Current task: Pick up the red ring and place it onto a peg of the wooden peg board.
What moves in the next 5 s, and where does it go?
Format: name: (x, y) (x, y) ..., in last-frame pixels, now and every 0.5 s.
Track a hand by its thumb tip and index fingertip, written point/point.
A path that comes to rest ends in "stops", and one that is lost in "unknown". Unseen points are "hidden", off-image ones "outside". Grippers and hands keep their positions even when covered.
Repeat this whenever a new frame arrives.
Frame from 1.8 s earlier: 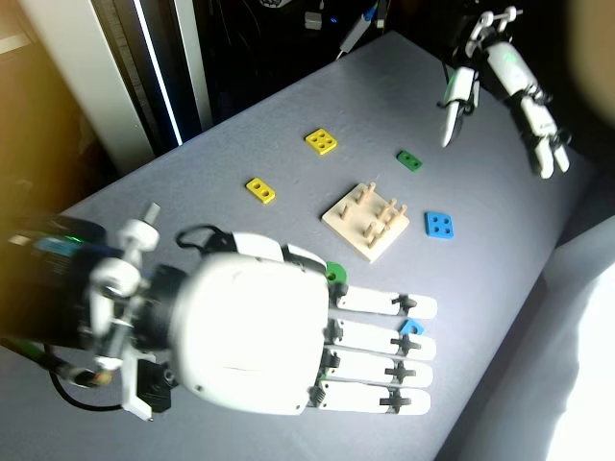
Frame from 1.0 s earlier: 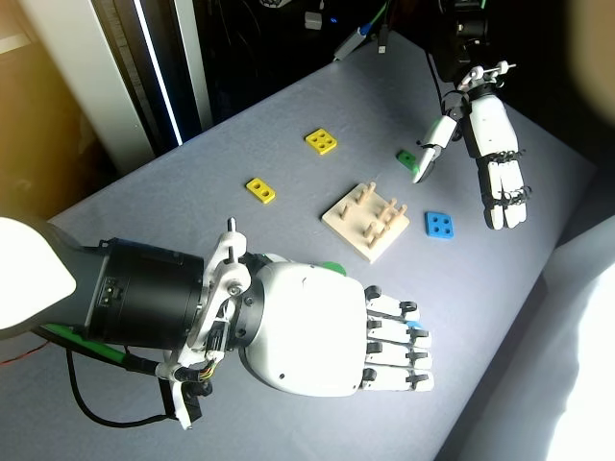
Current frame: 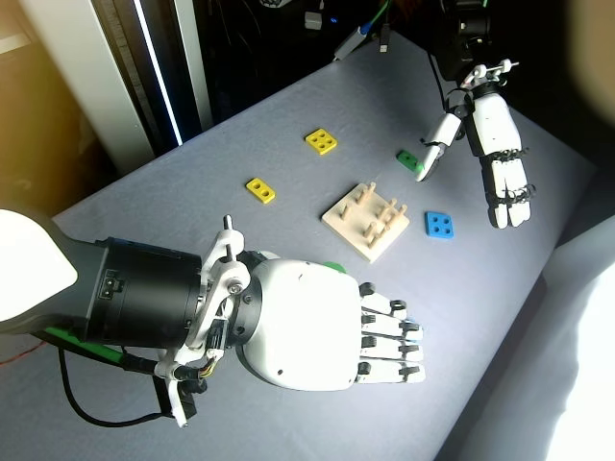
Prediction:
left robot hand: (311, 282)/(406, 311) (310, 279)/(400, 306) (310, 275)/(394, 302) (308, 274)/(389, 298) (311, 270)/(382, 290) (314, 269)/(375, 287) (312, 278)/(371, 297) (309, 285)/(370, 306) (312, 280)/(368, 304) (314, 275)/(367, 301) (315, 274)/(368, 298)

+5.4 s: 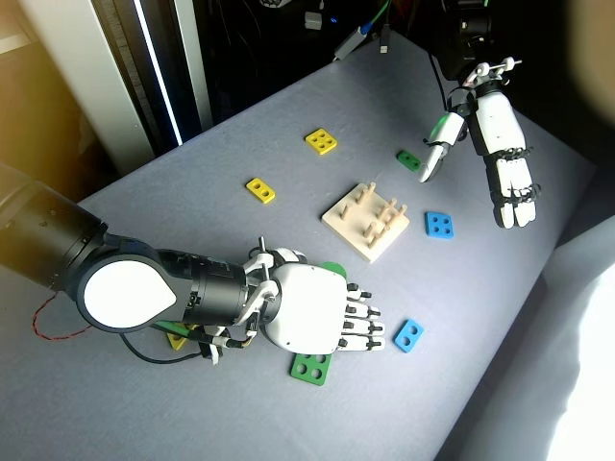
left robot hand: (316, 273)/(367, 298) (317, 273)/(366, 297) (323, 271)/(368, 291) (332, 268)/(372, 285) (332, 269)/(374, 286) (325, 276)/(368, 295) (321, 274)/(364, 295) (324, 273)/(362, 292) (326, 273)/(361, 289) (330, 267)/(361, 280) (339, 239)/(369, 248)

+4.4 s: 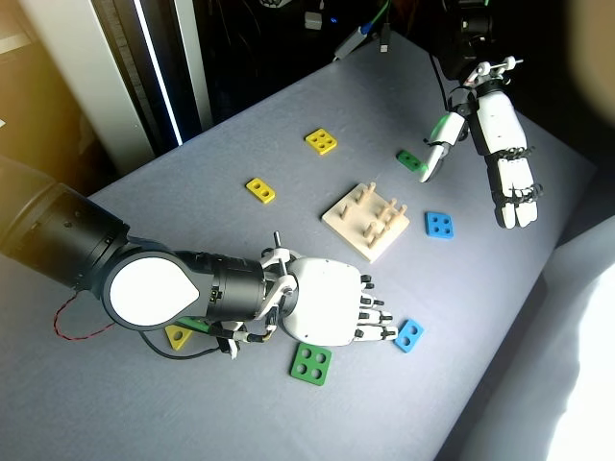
left robot hand: (329, 273)/(359, 286) (337, 245)/(367, 255) (346, 216)/(375, 223) (355, 188)/(383, 191) (357, 177)/(386, 179) (357, 174)/(385, 177) (357, 177)/(386, 180) (357, 181)/(386, 184) (358, 185)/(387, 189) (356, 190)/(386, 194) (353, 194)/(384, 199)

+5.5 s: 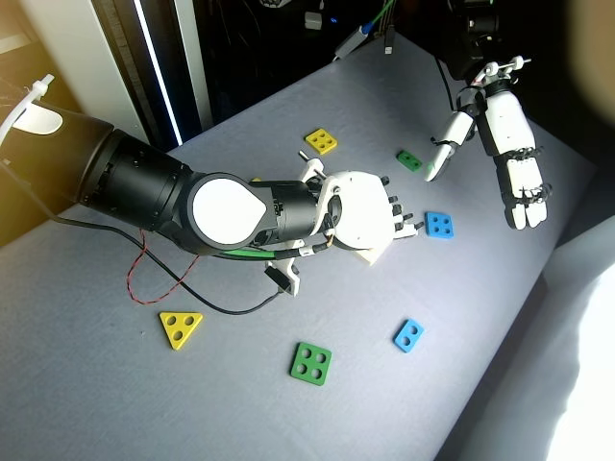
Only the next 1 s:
left robot hand: (350, 199)/(382, 204) (335, 202)/(399, 209) (320, 206)/(416, 214)
right robot hand: (427, 181)/(520, 229) (428, 175)/(522, 221) (430, 170)/(523, 214)

